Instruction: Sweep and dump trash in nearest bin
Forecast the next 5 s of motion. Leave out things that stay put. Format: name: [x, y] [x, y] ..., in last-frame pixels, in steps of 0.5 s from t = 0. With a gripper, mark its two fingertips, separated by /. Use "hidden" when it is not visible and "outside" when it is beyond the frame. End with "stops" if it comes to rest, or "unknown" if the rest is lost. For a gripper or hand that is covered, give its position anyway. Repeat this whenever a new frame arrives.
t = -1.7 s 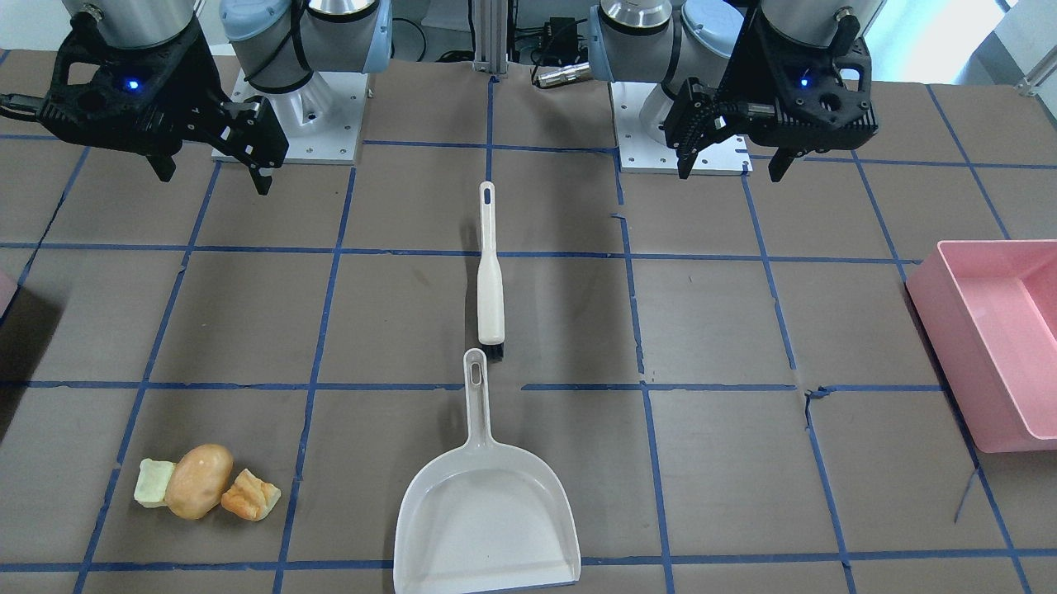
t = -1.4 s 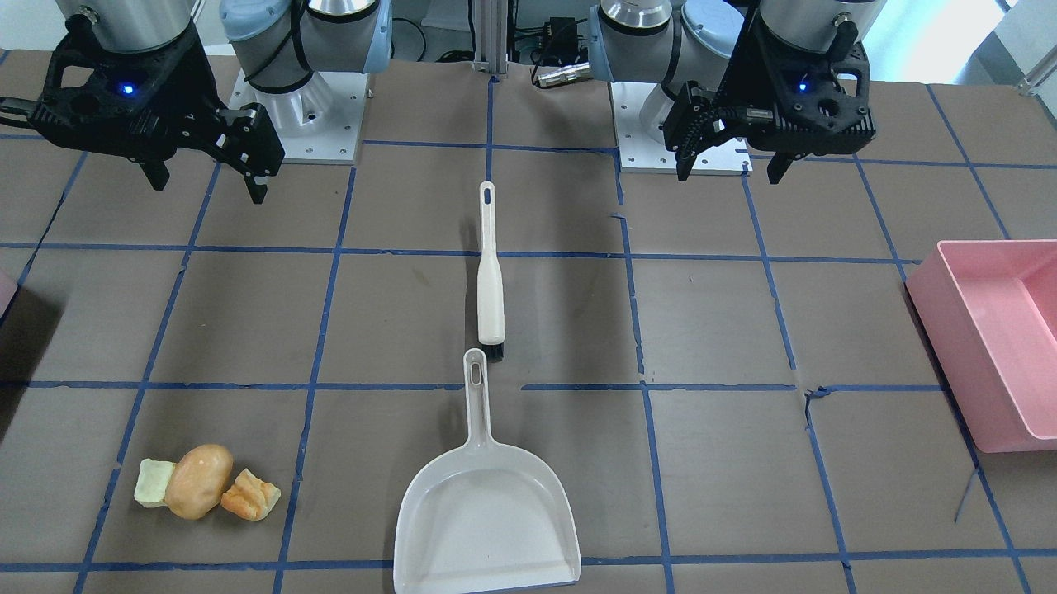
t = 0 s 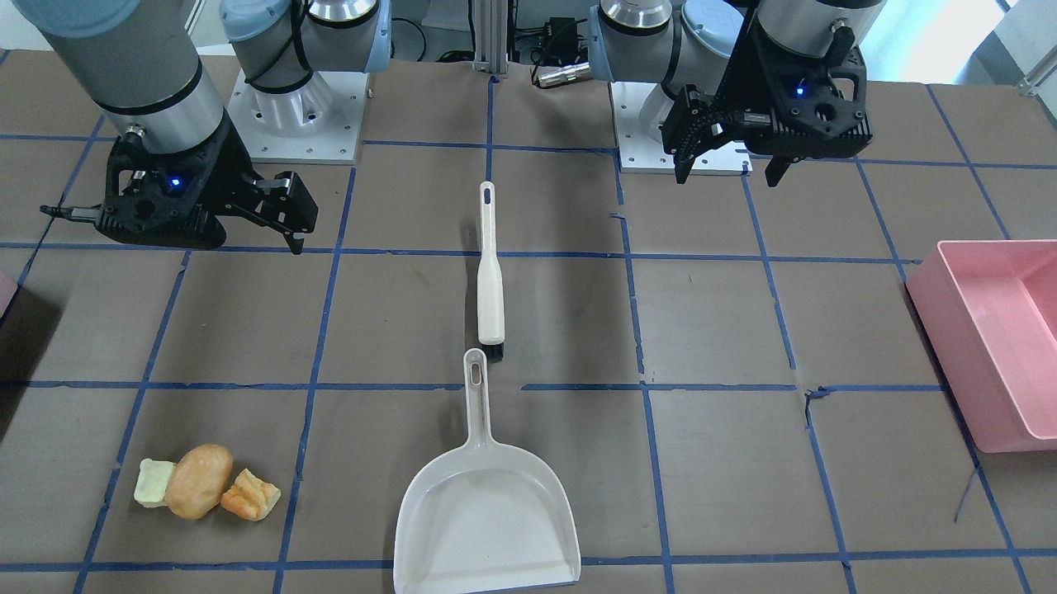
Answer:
white dustpan: [486, 503] [486, 503] [486, 503] [486, 503] [486, 503] [486, 503] [489, 503] [496, 503] [503, 503] [457, 500] [385, 495]
robot's left gripper: [764, 180]/[682, 178] [765, 181]/[682, 179] [765, 180]/[683, 178] [765, 180]/[682, 178] [764, 179]/[681, 177] [764, 178]/[681, 176] [762, 179]/[680, 177] [758, 178]/[676, 176] [724, 171]/[645, 167] [708, 163]/[632, 157] [638, 166]/[570, 159]
robot's right gripper: [298, 248]/[215, 244] [337, 261]/[258, 262] [392, 308]/[311, 316] [471, 374]/[396, 387] [503, 385]/[437, 399] [510, 388]/[451, 401] [508, 389]/[458, 399] [505, 392]/[460, 401] [496, 398]/[473, 403] [476, 408]/[453, 415] [368, 396]/[343, 407]

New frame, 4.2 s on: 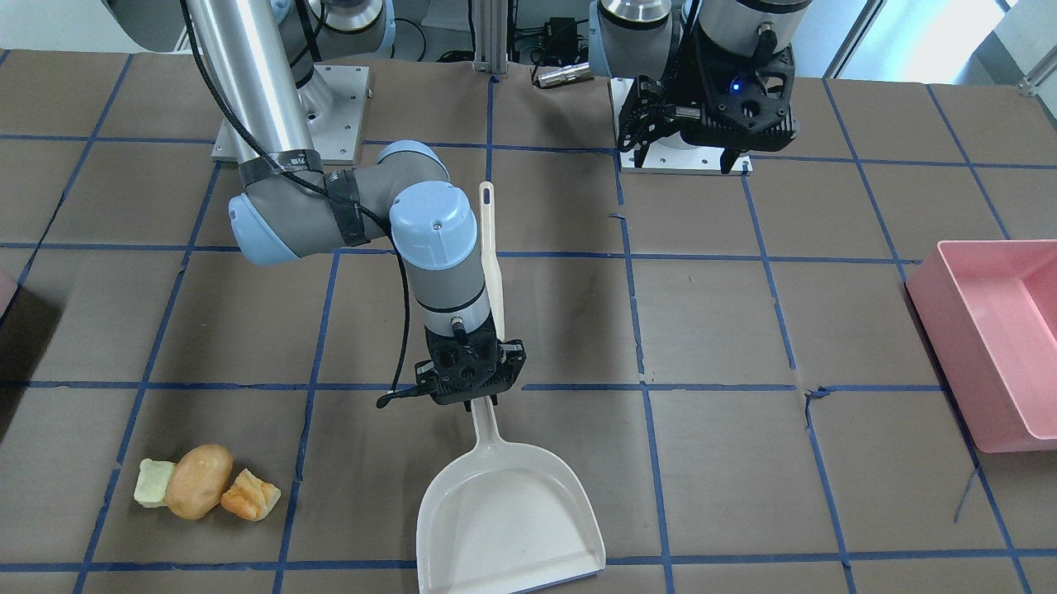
white hand brush: [489, 274] [489, 274] [489, 274] [489, 274] [489, 274] [489, 274] [489, 274] [486, 276] [481, 278] [476, 281] [463, 282]
white dustpan: [505, 503] [434, 498] [360, 492] [241, 461] [169, 450] [120, 450] [71, 450] [56, 452] [61, 455] [66, 458] [66, 464]
robot's left gripper: [719, 168]/[641, 164] [692, 159]/[619, 153] [611, 171]/[545, 164] [533, 198]/[474, 193] [497, 211]/[442, 205] [503, 218]/[450, 212] [507, 222]/[457, 216] [510, 225]/[469, 220] [506, 225]/[476, 222] [497, 225]/[482, 223] [487, 226]/[472, 224]
robot's right gripper: [494, 400]/[472, 405] [453, 409]/[430, 417] [320, 385]/[295, 398] [172, 361]/[148, 381] [28, 353]/[7, 377] outside outside outside outside outside outside

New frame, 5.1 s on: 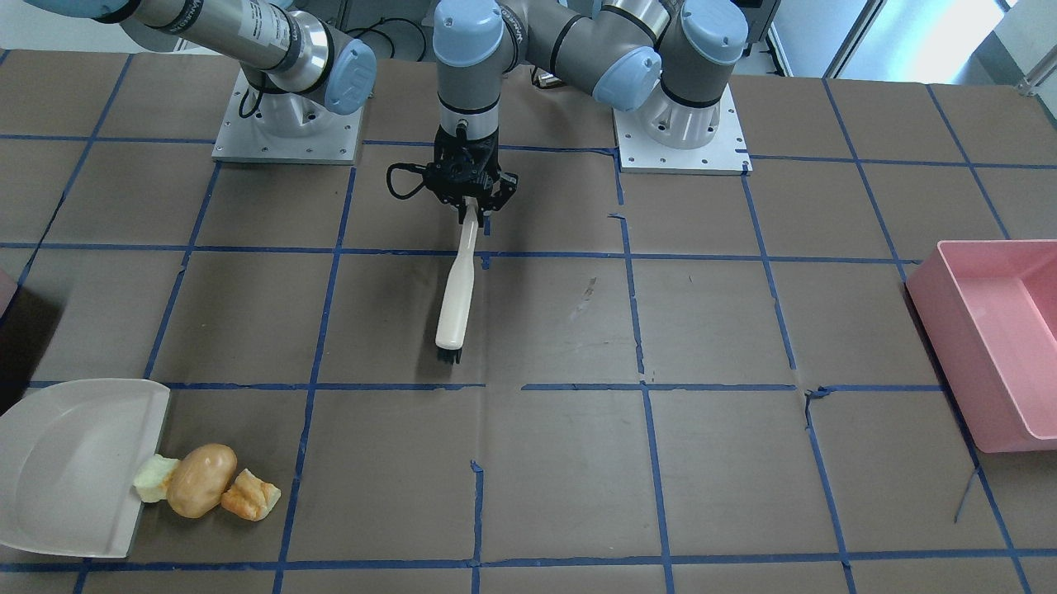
white hand brush: [459, 282] [414, 321] [369, 368] [326, 419] [296, 456] [290, 470] [283, 484] [257, 472] [229, 458] [208, 449] [187, 442]
brown potato: [201, 480] [201, 480] [201, 480] [201, 480] [201, 480] [201, 480] [201, 480] [177, 480] [150, 479] [128, 473] [110, 472]
pale green food chunk: [155, 479] [156, 481] [157, 482] [157, 482] [157, 482] [157, 482] [157, 482] [135, 480] [112, 478] [90, 477] [72, 478]
orange bread piece: [249, 495] [249, 495] [249, 495] [249, 495] [249, 495] [247, 495] [245, 495] [221, 490] [196, 483] [175, 477] hidden
robot's left gripper: [480, 226]/[465, 224] [441, 249]/[424, 247] [389, 295]/[371, 293] [349, 347]/[330, 345] [331, 376]/[311, 375] [325, 400]/[306, 399] [317, 405]/[298, 405] [294, 394]/[276, 392] [271, 381]/[253, 378] [255, 369]/[237, 366] [236, 372]/[219, 368]

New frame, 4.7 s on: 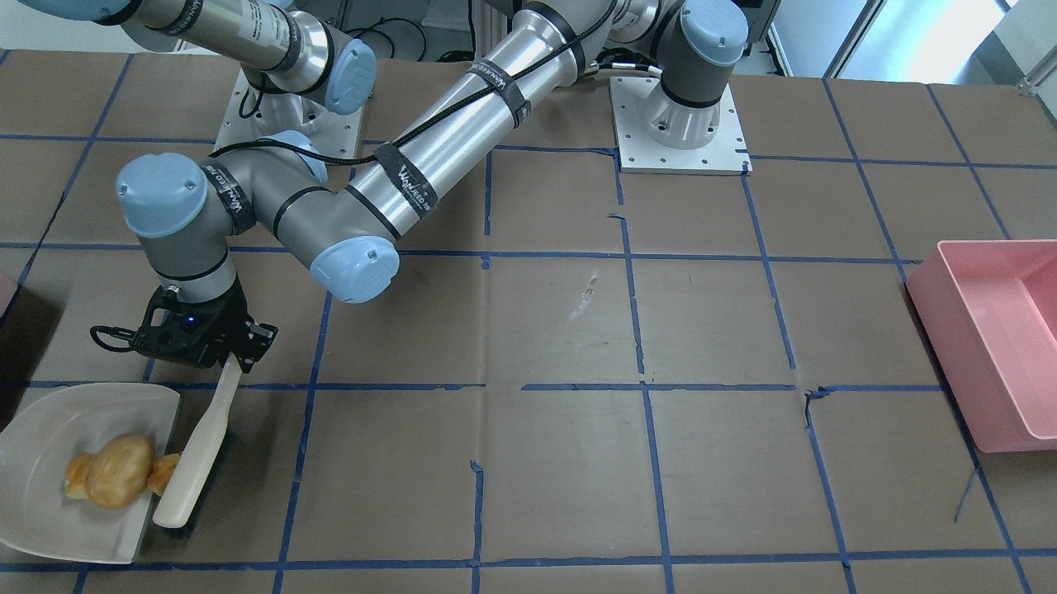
white hand brush: [198, 445] [179, 439] [160, 432] [159, 427] [157, 422] [175, 434] [196, 450] [216, 464] [235, 476] [253, 488] [351, 501]
white dustpan: [76, 470] [83, 470] [89, 470] [92, 469] [95, 469] [96, 469] [97, 469] [90, 463] [70, 447] [49, 431] [11, 322]
brown potato: [119, 470] [104, 474] [89, 477] [86, 474] [83, 472] [94, 469] [108, 466] [105, 458] [70, 442] [35, 426] hidden
pale green food chunk: [81, 477] [66, 479] [51, 482] [48, 482] [45, 482] [51, 481] [59, 481] [69, 474] [83, 457] [97, 440] hidden
orange bread piece: [165, 474] hidden hidden hidden hidden hidden hidden [153, 466] [114, 452] [75, 439] hidden
robot's left gripper: [248, 372]/[230, 368] [230, 366]/[213, 362] [217, 357]/[199, 352] [207, 345]/[189, 340] [215, 346]/[198, 341] [232, 366]/[214, 361] [259, 385]/[240, 382] [259, 381]/[240, 377] [261, 381]/[242, 377] [290, 397]/[270, 394] [374, 412]/[353, 411]

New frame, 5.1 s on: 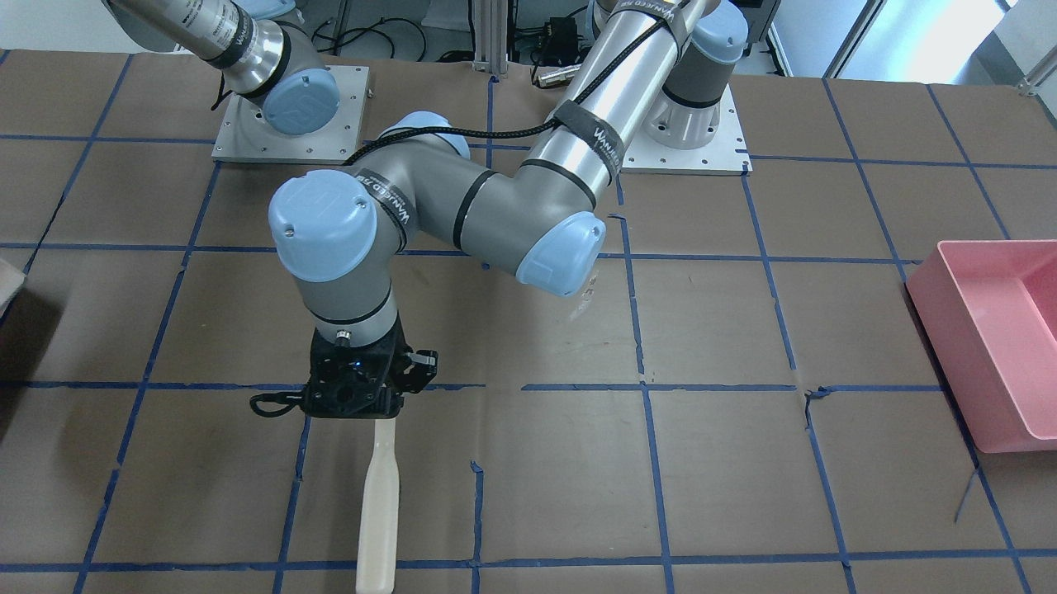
white hand brush: [380, 505] [464, 393] [494, 330] [490, 309] [486, 301] [484, 297] [485, 296] [485, 295] stops
white dustpan: [0, 289] hidden hidden hidden hidden hidden hidden [3, 219] [43, 288] [84, 357] [142, 414]
robot's left gripper: [399, 403]/[379, 403] [474, 310]/[456, 312] [506, 259]/[489, 261] [490, 241]/[474, 240] [494, 236]/[478, 235] [495, 237]/[479, 237] [495, 235]/[479, 235] [497, 235]/[481, 235] [509, 236]/[466, 235] [527, 239]/[470, 236] [602, 241]/[536, 238]
robot's right gripper: outside outside outside outside outside outside outside outside outside outside [93, 286]/[66, 300]

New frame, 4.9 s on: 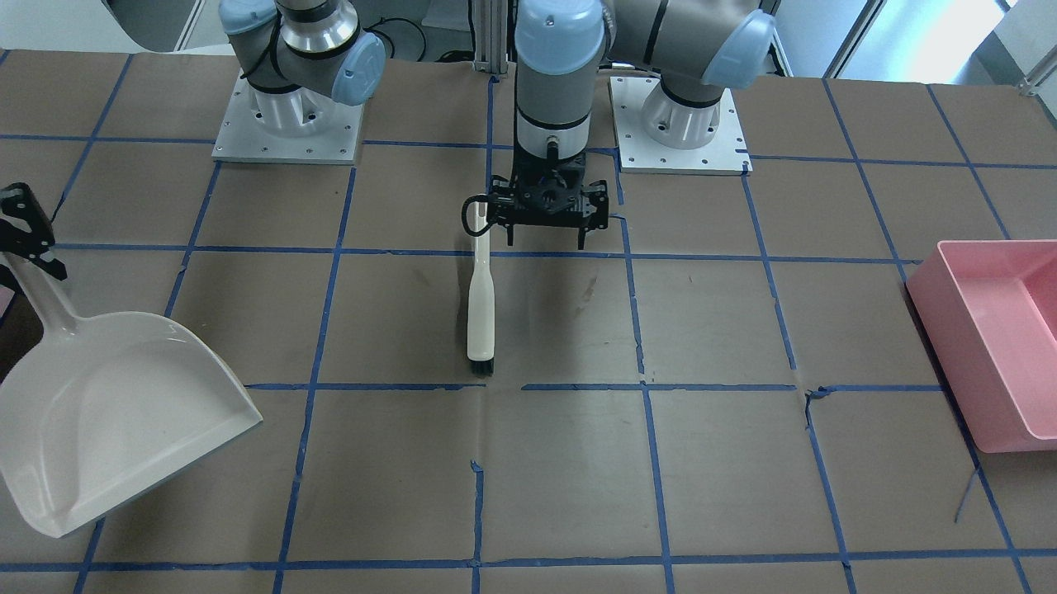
white dustpan: [112, 406] [213, 433] [314, 460] [414, 487] [442, 490] [465, 491] [480, 491] [485, 489] stops
robot's left gripper: [574, 246]/[511, 243] [678, 214]/[602, 208] [735, 192]/[650, 183] [767, 204]/[682, 197] stops
robot's right gripper: [61, 276]/[34, 291] [175, 307]/[147, 318] [303, 338]/[275, 346] [402, 363]/[376, 369] [456, 384]/[431, 388] [473, 384]/[449, 387] [486, 379]/[463, 382] [490, 379]/[467, 382] [491, 380]/[468, 384] [501, 379]/[455, 385] [486, 370]/[432, 377]

